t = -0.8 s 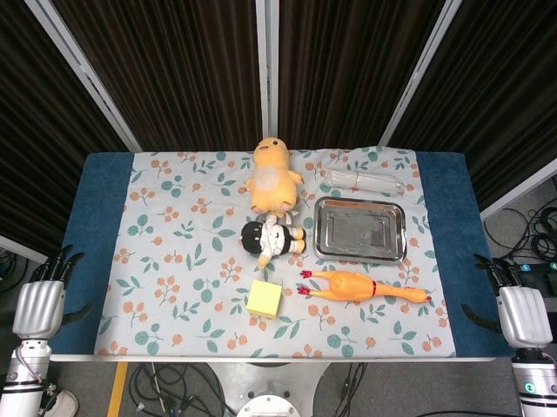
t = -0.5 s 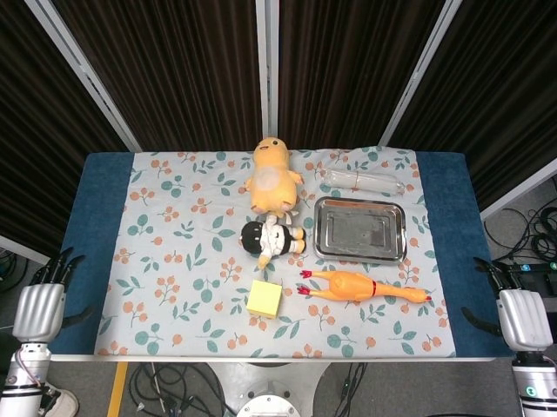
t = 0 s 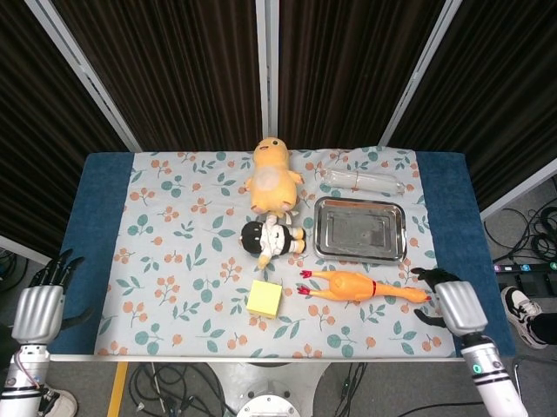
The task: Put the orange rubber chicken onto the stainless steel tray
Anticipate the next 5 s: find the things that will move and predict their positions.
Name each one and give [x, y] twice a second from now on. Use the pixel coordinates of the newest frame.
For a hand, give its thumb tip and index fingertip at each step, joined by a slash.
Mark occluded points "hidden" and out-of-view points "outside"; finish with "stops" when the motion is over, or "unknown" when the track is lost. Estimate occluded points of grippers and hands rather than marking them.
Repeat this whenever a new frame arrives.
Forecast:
orange rubber chicken: [360, 287] [360, 287] [360, 287] [360, 276] [328, 250] [291, 236] [268, 230] [264, 229] [261, 231] [256, 238] [255, 239]
left robot hand: [93, 309]/[84, 258] [91, 313]/[81, 261] [91, 313]/[81, 261] [107, 300]/[101, 247] [156, 284]/[163, 223] [204, 273]/[214, 218] [234, 267]/[243, 218] [241, 261]/[245, 219] [241, 254]/[240, 218] [237, 249]/[236, 220] [233, 244]/[231, 219]
right robot hand: [414, 310]/[412, 271] [393, 301]/[388, 277] [384, 298]/[382, 280] [385, 284]/[381, 268] [353, 253]/[344, 233] [311, 237]/[298, 218] [283, 229]/[268, 211] [275, 228]/[260, 209] [271, 232]/[256, 213] [260, 245]/[248, 232] [257, 248]/[246, 236]

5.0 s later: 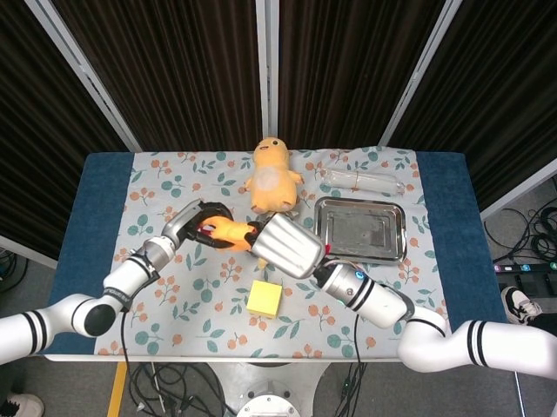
orange rubber chicken: [255, 239] [258, 235] [259, 233] [259, 235] [258, 237] [258, 236] [285, 230] [348, 224] [366, 227] [372, 229] [366, 229]
left robot hand: [233, 244]/[231, 219] [236, 246]/[234, 215] [238, 248]/[238, 216] [239, 246]/[240, 220] [237, 241]/[235, 219] [235, 242]/[236, 218] [218, 252]/[217, 221] [190, 258]/[180, 218] [179, 262]/[175, 214] [174, 265]/[173, 213] [174, 267]/[174, 214]
right robot hand: [257, 248]/[246, 236] [264, 241]/[252, 226] [266, 239]/[254, 222] [265, 242]/[253, 224] [262, 245]/[252, 229] [272, 241]/[261, 223] [315, 236]/[301, 214] [379, 236]/[377, 219] [394, 241]/[394, 224] [399, 244]/[401, 227] [394, 245]/[393, 225]

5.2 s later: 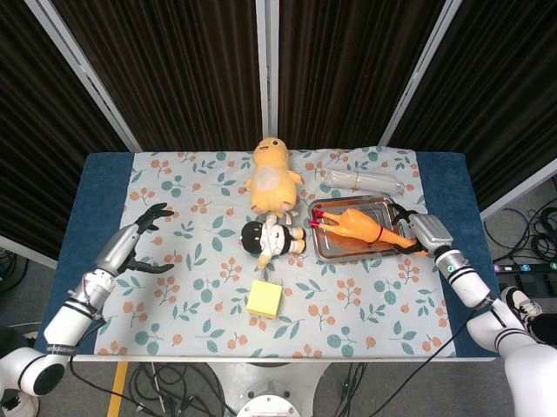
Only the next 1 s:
left robot hand: [174, 266]/[173, 213] [161, 264]/[160, 211] [94, 266]/[85, 214]
right robot hand: [394, 247]/[393, 222] [410, 249]/[403, 195] [463, 277]/[469, 221]

